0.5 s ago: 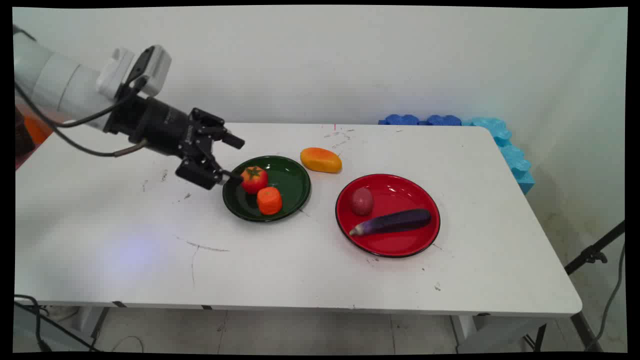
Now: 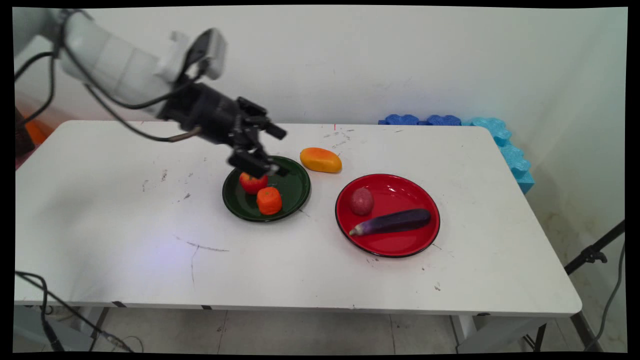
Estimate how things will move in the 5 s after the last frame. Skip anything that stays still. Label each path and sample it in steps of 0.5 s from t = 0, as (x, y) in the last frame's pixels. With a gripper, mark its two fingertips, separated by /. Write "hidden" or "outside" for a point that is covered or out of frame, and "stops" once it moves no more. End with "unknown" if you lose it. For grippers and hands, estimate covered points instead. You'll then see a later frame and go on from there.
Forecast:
purple eggplant: (392, 222) (392, 222) (392, 222) (392, 222) (392, 222) (396, 222) (396, 217) (377, 212) (345, 216) (309, 235) (290, 251)
black robot gripper: (285, 134)/(287, 172) (328, 159)/(334, 193) (371, 184)/(381, 214) (389, 197)/(399, 228) (399, 205)/(407, 230) (406, 212)/(411, 229) (405, 209)/(410, 223) (386, 206)/(390, 219) (356, 210)/(358, 224) (321, 229)/(322, 243) (301, 246)/(300, 261)

